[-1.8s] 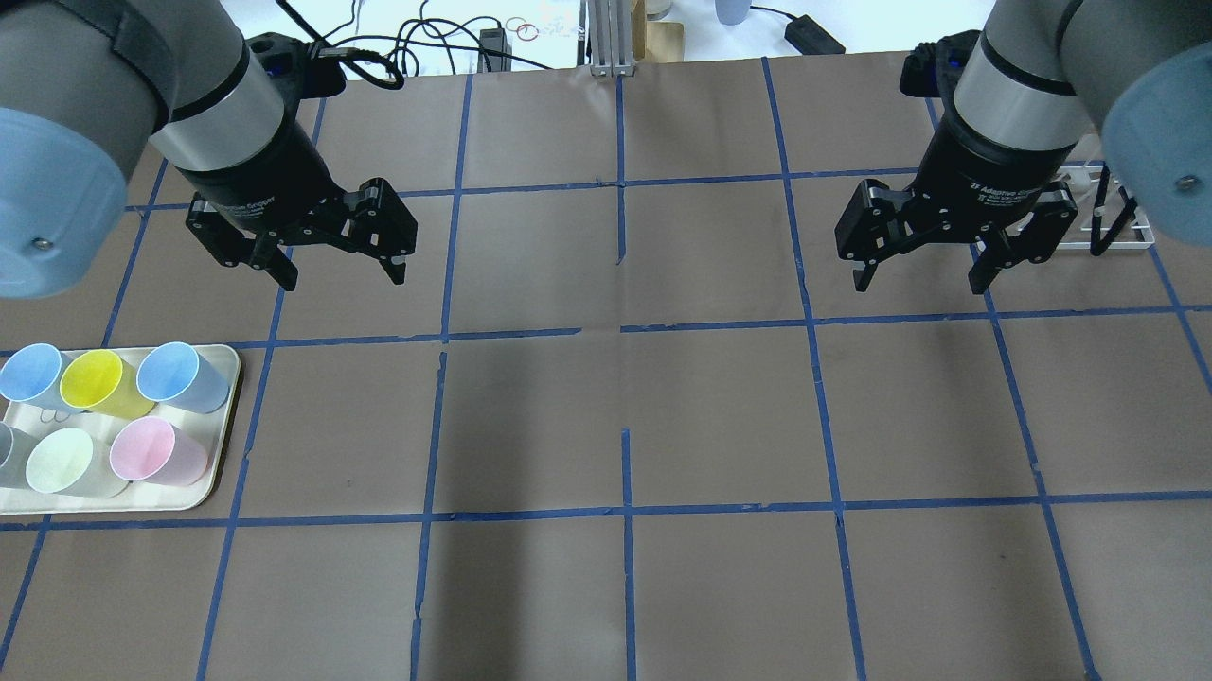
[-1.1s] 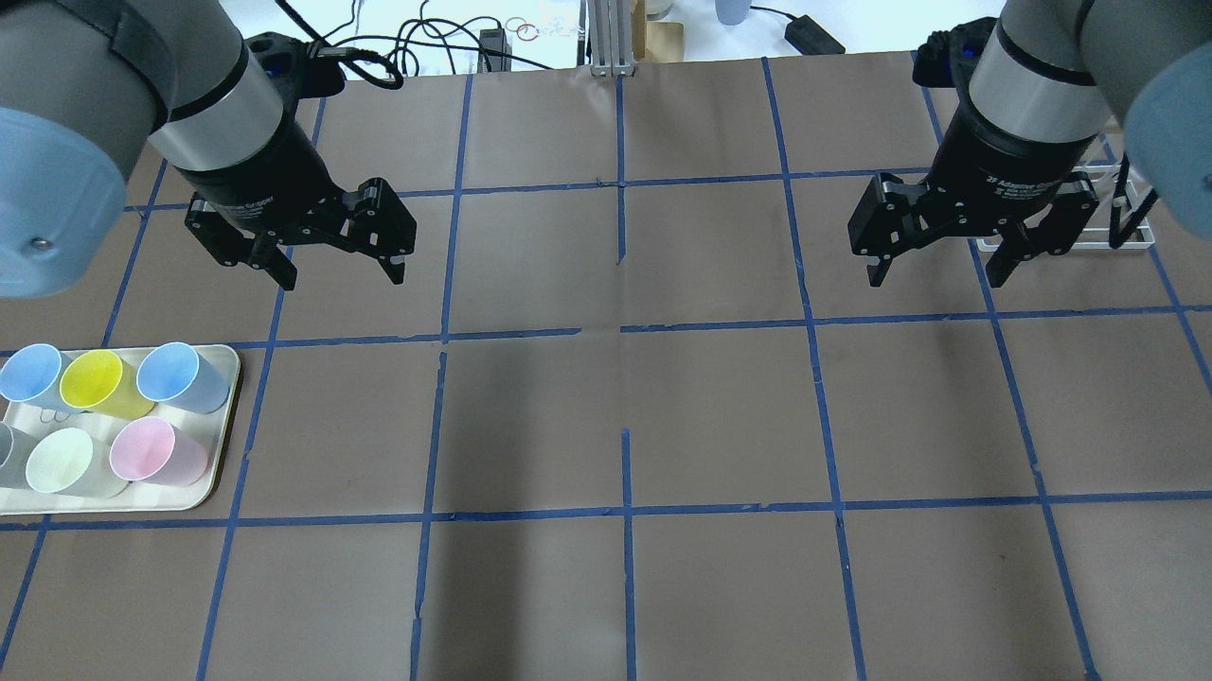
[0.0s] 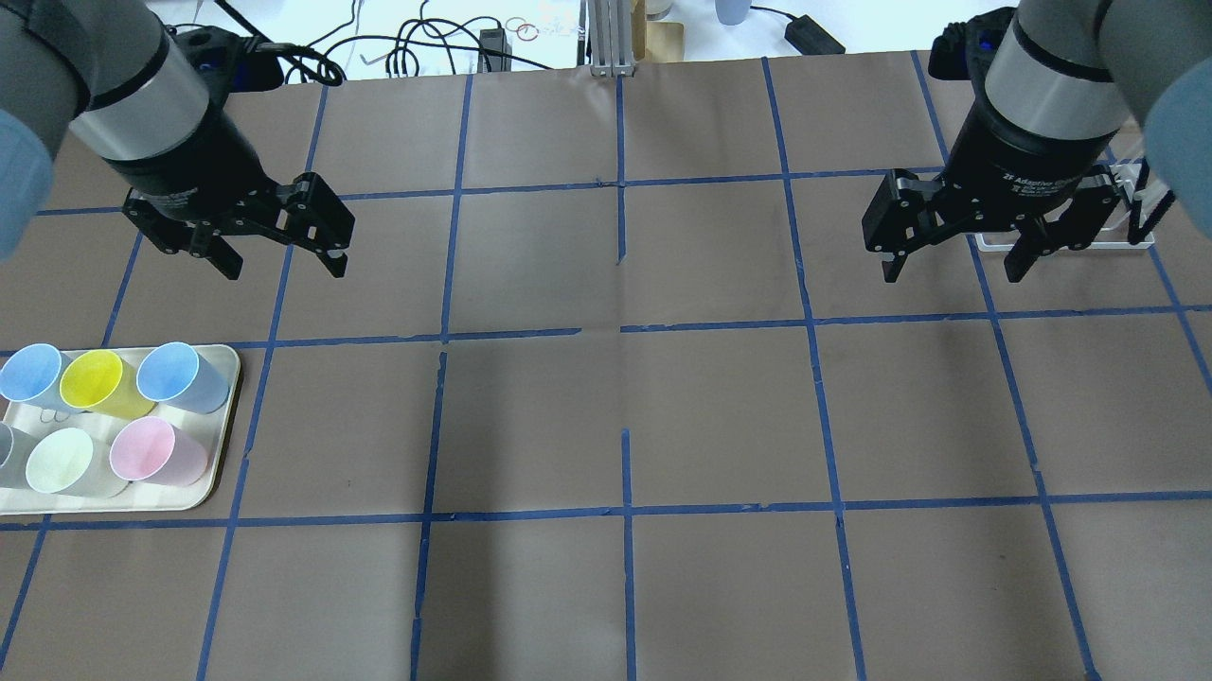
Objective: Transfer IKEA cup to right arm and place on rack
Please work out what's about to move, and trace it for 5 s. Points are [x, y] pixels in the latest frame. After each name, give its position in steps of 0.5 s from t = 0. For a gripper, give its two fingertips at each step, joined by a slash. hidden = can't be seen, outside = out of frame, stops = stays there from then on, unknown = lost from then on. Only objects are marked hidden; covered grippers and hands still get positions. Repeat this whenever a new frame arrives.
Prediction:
yellow cup: [106, 384] [106, 384] [106, 384] [106, 384] [106, 384] [106, 384] [106, 384] [106, 384] [106, 384] [96, 375] [64, 354]
robot's left gripper: [243, 272]/[339, 270] [138, 303]/[227, 302] [52, 309]/[128, 318] [23, 302]/[78, 333] [40, 313]/[74, 356] [46, 342]/[72, 385] [66, 338]/[87, 384] [81, 341]/[97, 383] [91, 353]/[101, 377] [91, 360]/[91, 361] [48, 335]/[49, 337]
robot's right gripper: [894, 272]/[1007, 272] [893, 274]/[1005, 273] [896, 276]/[1009, 276] [904, 291]/[1022, 291] [909, 286]/[1029, 285] [903, 284]/[1023, 286] [900, 284]/[1019, 286] [903, 297]/[1022, 298] [897, 297]/[1015, 298] [895, 297]/[1012, 299] [827, 282]/[935, 297]

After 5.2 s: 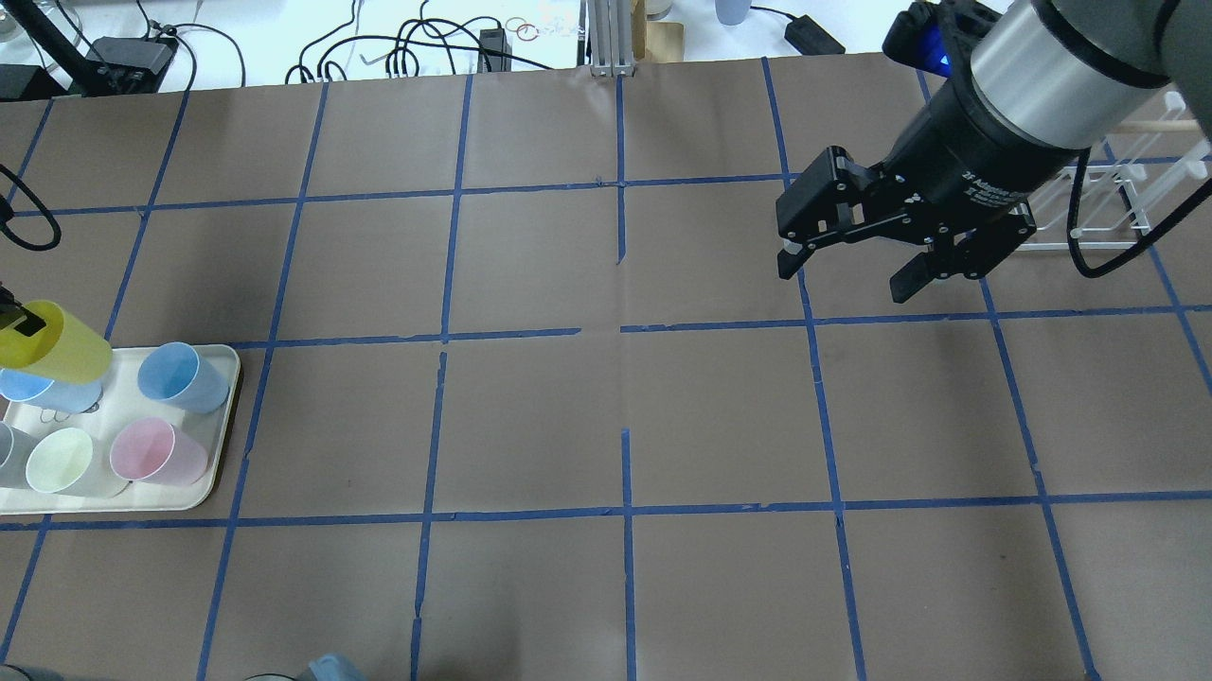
yellow cup: [53, 342] [140, 311] [266, 271] [388, 201] [496, 144] [532, 145] [567, 146] [570, 140] [570, 137] [605, 110] [641, 83]
robot's left gripper: [36, 326]/[37, 327] [122, 308]/[123, 308] [245, 282]/[245, 281] [382, 226]/[382, 224] [490, 173]/[490, 171] [536, 174]/[536, 172] [557, 182]/[556, 180] [559, 176]/[559, 174] [560, 174]/[559, 172] [558, 190]/[551, 142] [539, 206]/[523, 101]
robot's right gripper: [786, 268]/[889, 291] [684, 217]/[773, 267] [614, 126]/[682, 214] [629, 97]/[666, 198] [628, 76]/[649, 192] [624, 66]/[640, 191] [621, 54]/[634, 184] [610, 70]/[623, 183] [602, 85]/[613, 176] [608, 74]/[618, 166] [659, 40]/[662, 133]

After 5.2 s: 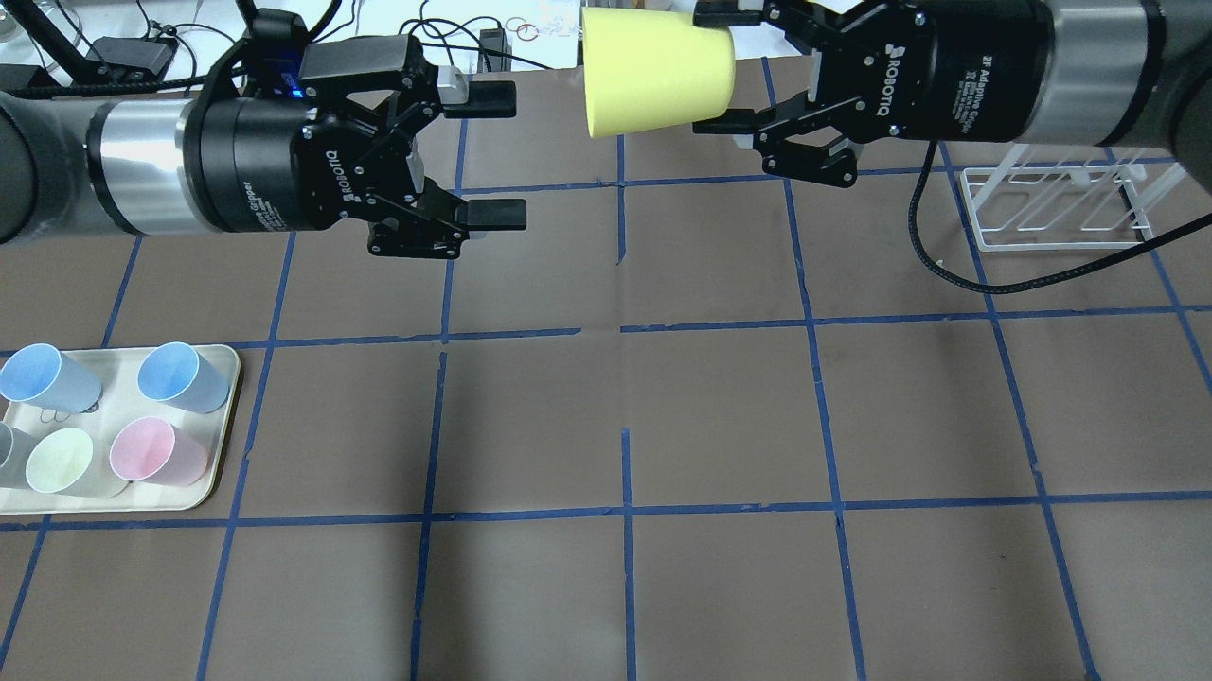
yellow cup: [655, 72] [755, 155] [873, 213] [991, 239] [1073, 194] [1099, 163] [1104, 165] [1109, 166] [1103, 168] [1093, 172] [1084, 182]
robot's left gripper: [530, 210]/[521, 105] [437, 261]/[487, 203] [361, 248]/[443, 224] [300, 216]/[391, 205] [283, 233]/[377, 225] stops
robot's right gripper: [692, 22]/[692, 116] [781, 104]/[801, 176] [877, 197]/[925, 234] [992, 209]/[1055, 209] [1075, 164]/[1141, 146] [1094, 141]/[1154, 121] [1107, 145]/[1164, 127] [1110, 144]/[1167, 127] [1103, 146]/[1158, 130] [1091, 151]/[1144, 136] [1082, 161]/[1134, 146]

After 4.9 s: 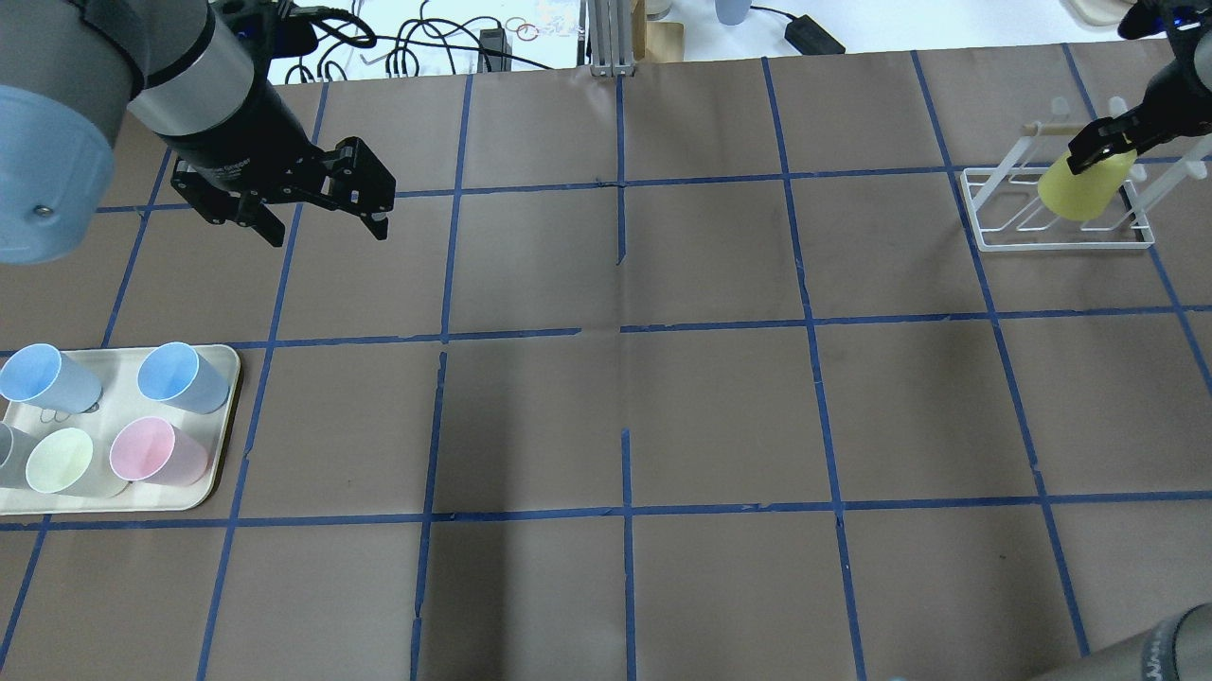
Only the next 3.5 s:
yellow cup: [1085, 180] [1075, 194] [1067, 201] stops
robot's left gripper: [286, 238]/[380, 231] [286, 238]/[380, 231] [286, 238]/[380, 231] [288, 234]/[382, 225] [288, 224]/[382, 214] [286, 207]/[380, 198] stops
robot's right gripper: [1084, 159]/[1136, 144] [1073, 174]/[1123, 161] [1065, 181]/[1121, 167] [1067, 179]/[1142, 159] [1081, 186]/[1169, 172] [956, 215]/[1055, 215] [843, 254]/[943, 254] [861, 253]/[966, 249]

